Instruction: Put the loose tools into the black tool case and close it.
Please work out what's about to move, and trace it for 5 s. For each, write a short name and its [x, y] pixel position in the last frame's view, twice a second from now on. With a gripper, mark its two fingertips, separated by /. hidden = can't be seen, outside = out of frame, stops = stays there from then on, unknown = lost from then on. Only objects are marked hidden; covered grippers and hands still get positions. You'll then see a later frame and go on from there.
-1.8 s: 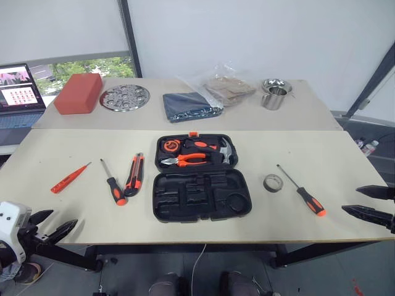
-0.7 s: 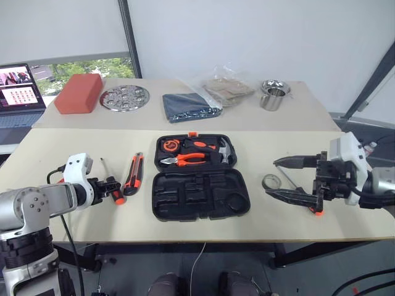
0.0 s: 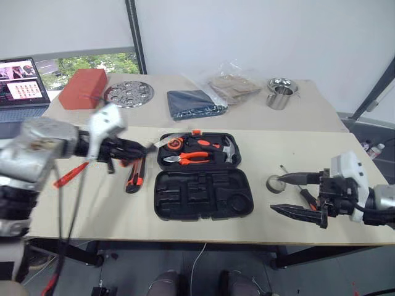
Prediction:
black and orange screwdriver: [147, 150] [176, 168] [189, 175] [191, 176] [195, 177] [197, 177] [197, 177] [195, 178] [192, 178] [188, 178] [187, 178]
black and orange screwdriver: [307, 195] [306, 195] [307, 194] [308, 195] [309, 195] [308, 195] [308, 195] [306, 194] [304, 193] [289, 168] [240, 170]
left gripper: [146, 149]/[146, 154] [173, 167]/[172, 171] [188, 167]/[185, 172] [190, 167]/[187, 171] [195, 172]/[192, 175] [198, 174]/[196, 177] [195, 176]/[193, 178] [187, 171]/[183, 185] [178, 170]/[174, 196] [170, 176]/[167, 202] [165, 174]/[164, 200]
right gripper: [277, 178]/[270, 206] [279, 176]/[268, 203] [281, 175]/[267, 200] [283, 175]/[268, 199] [289, 177]/[272, 199] [292, 178]/[275, 200] [291, 179]/[274, 200] [327, 194]/[306, 209] [336, 204]/[318, 212] [298, 174]/[289, 181] [249, 169]/[245, 177]

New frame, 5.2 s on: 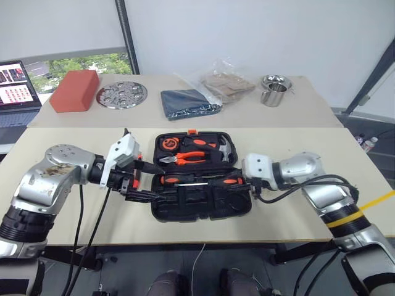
black and orange screwdriver: [188, 178] [186, 178] [183, 179] [180, 180] [185, 179] [181, 179] [187, 178] [191, 177] [191, 177] [193, 178] [188, 179]
black and orange screwdriver: [214, 183] [210, 182] [206, 184] [204, 184] [207, 184] [203, 184] [208, 183] [212, 183] [212, 183] [214, 183] [210, 184]
orange voltage tester pen: hidden hidden hidden [58, 181] [63, 179] [61, 184] [113, 186] [181, 189] [182, 189] [184, 189] [180, 192]
orange and black utility knife: [133, 173] [130, 175] [127, 176] [124, 178] [128, 175] [125, 176] [131, 174] [135, 173] [135, 173] [137, 172] [134, 175]
black tool case: [199, 177] [196, 176] [194, 177] [191, 178] [195, 177] [191, 177] [197, 176] [201, 175] [201, 175] [202, 175] [199, 177]
left gripper: [165, 172]/[165, 198] [165, 171]/[162, 197] [150, 175]/[150, 199] [89, 185]/[102, 202] [56, 173]/[75, 187] [68, 181]/[74, 185] [117, 181]/[118, 185] [185, 184]/[183, 189] [183, 178]/[181, 182] [186, 173]/[183, 176] [186, 190]/[185, 193]
right gripper: [222, 178]/[221, 186] [213, 179]/[213, 183] [204, 174]/[204, 179] [205, 159]/[204, 171] [211, 163]/[209, 190] [230, 165]/[226, 196] [242, 176]/[235, 204] [246, 184]/[236, 212] [249, 182]/[237, 208] [250, 180]/[236, 205] [247, 180]/[234, 205]

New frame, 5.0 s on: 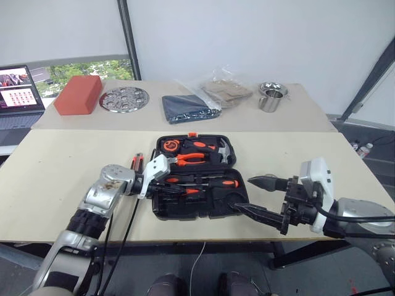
black and orange screwdriver: [188, 179] [185, 180] [197, 178] [188, 180] [189, 178] [190, 178] [194, 178] [194, 178] [195, 179] [191, 178] [191, 178]
black and orange screwdriver: [210, 184] [207, 184] [218, 184] [209, 185] [210, 184] [212, 184] [215, 184] [215, 184] [216, 184] [212, 184] [213, 185]
orange voltage tester pen: [180, 192] [177, 194] [188, 191] [179, 193] [180, 192] [181, 192] [185, 191] [185, 191] [186, 191] [182, 191] [182, 192]
orange and black utility knife: [134, 175] [130, 177] [144, 171] [132, 174] [130, 165] [191, 206] stops
black tool case: [199, 177] [195, 178] [207, 177] [198, 178] [199, 177] [201, 177] [204, 177] [204, 177] [205, 177] [201, 177] [201, 177]
left gripper: [186, 190]/[185, 193] [150, 175]/[155, 184] [95, 189]/[116, 198] [141, 171]/[146, 176] [128, 160]/[134, 170] [190, 200]/[191, 213] [189, 199]/[188, 220] [194, 203]/[192, 207] [191, 201]/[188, 205] [168, 148]/[169, 170] [175, 156]/[176, 181]
right gripper: [247, 180]/[234, 205] [238, 176]/[226, 202] [225, 176]/[219, 205] [227, 179]/[220, 208] [238, 187]/[230, 218] [241, 194]/[231, 224] [244, 197]/[233, 224] [244, 191]/[232, 218] [270, 198]/[254, 220] [347, 212]/[323, 224] [293, 191]/[278, 203]

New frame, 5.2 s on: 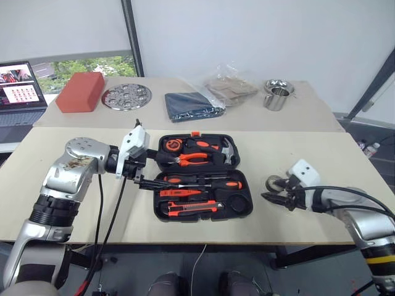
black and orange screwdriver: [191, 178] [191, 179] [191, 179] [191, 179] [186, 187] [182, 196] [183, 198] [182, 198] [185, 191] [196, 168] hidden
black and orange screwdriver: [213, 185] [212, 185] [213, 184] [213, 184] [208, 194] [205, 203] [206, 205] [206, 205] [207, 198] [217, 175] hidden
orange voltage tester pen: [182, 192] [182, 192] [182, 192] [182, 192] [175, 201] [171, 211] [171, 213] [170, 213] [173, 206] [186, 182] hidden
orange and black utility knife: [192, 208] [191, 208] [192, 208] [192, 207] [185, 218] [180, 229] [181, 232] [181, 232] [183, 223] [197, 196] hidden
roll of tape: [275, 184] [251, 189] [241, 199] [238, 202] [233, 216] [231, 226] [232, 229] [231, 229] [232, 220] [242, 192] hidden
black tool case: [201, 178] [201, 178] [201, 178] [201, 177] [196, 186] [192, 195] [192, 197] [192, 197] [194, 187] [206, 157] [209, 175]
left gripper: [178, 160]/[179, 186] [179, 165]/[178, 192] [179, 167]/[178, 195] [154, 177]/[155, 190] [141, 195]/[141, 201] [138, 201]/[138, 207] [148, 176]/[148, 181] [154, 162]/[153, 166] [153, 157]/[152, 161] [159, 135]/[159, 141] [129, 151]/[133, 156]
right gripper: [272, 182]/[260, 194] [247, 192]/[240, 198] [235, 197]/[231, 207] [250, 182]/[247, 188] [249, 192]/[248, 196] [252, 203]/[250, 208] [243, 178]/[241, 184] [233, 162]/[232, 166] [236, 154]/[235, 158] [249, 132]/[249, 136] [264, 182]/[262, 188]

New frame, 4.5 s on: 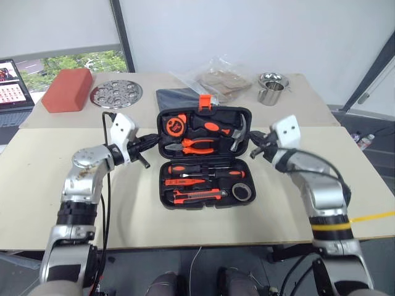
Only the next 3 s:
black tool case: [206, 157] [209, 175] [213, 183] [217, 184] [220, 186] [218, 184] [216, 183]
left gripper: [159, 135]/[159, 141] [129, 151]/[133, 156] [139, 160]/[144, 164] [176, 164]/[179, 168] [207, 178]/[206, 181] [208, 176]/[206, 179] [209, 174]/[207, 177]
right gripper: [249, 132]/[249, 136] [264, 182]/[262, 188] [264, 199]/[262, 205] [255, 194]/[254, 199] [244, 195]/[245, 199] stops

